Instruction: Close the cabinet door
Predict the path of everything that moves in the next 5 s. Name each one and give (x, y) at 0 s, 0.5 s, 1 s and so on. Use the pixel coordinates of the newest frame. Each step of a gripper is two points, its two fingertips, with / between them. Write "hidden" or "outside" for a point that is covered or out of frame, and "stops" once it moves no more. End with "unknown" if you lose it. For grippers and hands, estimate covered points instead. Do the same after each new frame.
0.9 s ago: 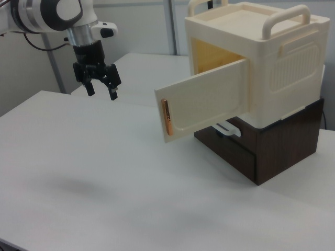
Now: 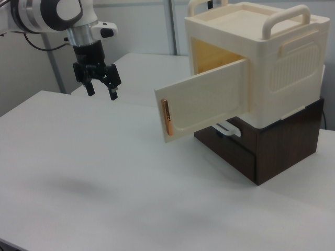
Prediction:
cream cabinet door with orange handle: (204, 100) (204, 100) (204, 100) (204, 100) (204, 100) (204, 100) (204, 100) (207, 95) (213, 85) (219, 75) (220, 73)
gripper: (114, 99)/(93, 96) (112, 101)/(97, 99) (104, 103)/(104, 103) (107, 94)/(107, 94) (132, 74)/(132, 74) (164, 59)/(164, 58) (187, 77)/(187, 77) (189, 92)/(189, 92) (198, 73)/(198, 73) (206, 66)/(206, 65) (214, 64)/(214, 64)

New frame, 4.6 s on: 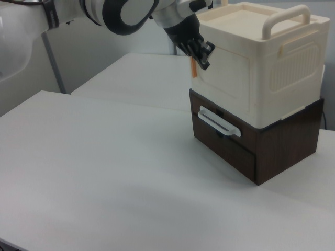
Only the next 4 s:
gripper: (207, 67)/(206, 67) (216, 61)/(216, 61) (222, 63)/(221, 62) (222, 62)/(222, 62) (224, 58)/(224, 58) (201, 82)/(200, 82) (136, 88)/(136, 88) (109, 94)/(108, 94) (118, 100)/(101, 99)

